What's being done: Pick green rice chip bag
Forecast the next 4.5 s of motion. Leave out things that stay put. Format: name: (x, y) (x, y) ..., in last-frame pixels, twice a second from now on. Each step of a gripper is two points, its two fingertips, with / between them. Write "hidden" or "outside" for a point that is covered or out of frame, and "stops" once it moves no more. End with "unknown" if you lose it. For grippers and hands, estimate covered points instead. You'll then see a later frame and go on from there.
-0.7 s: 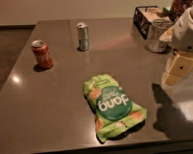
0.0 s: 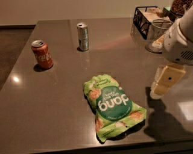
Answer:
green rice chip bag: (112, 107) (112, 107) (112, 107) (112, 107) (112, 107) (112, 106) (111, 105) (112, 102) (116, 92) (120, 80)
robot gripper: (154, 97)/(152, 45) (141, 108)/(141, 56) (131, 114)/(133, 65) (123, 118)/(126, 73) (114, 122)/(119, 82) (112, 118)/(115, 89) (109, 115)/(112, 96) (109, 109)/(111, 96) (112, 95)/(114, 85) (116, 81)/(117, 71)

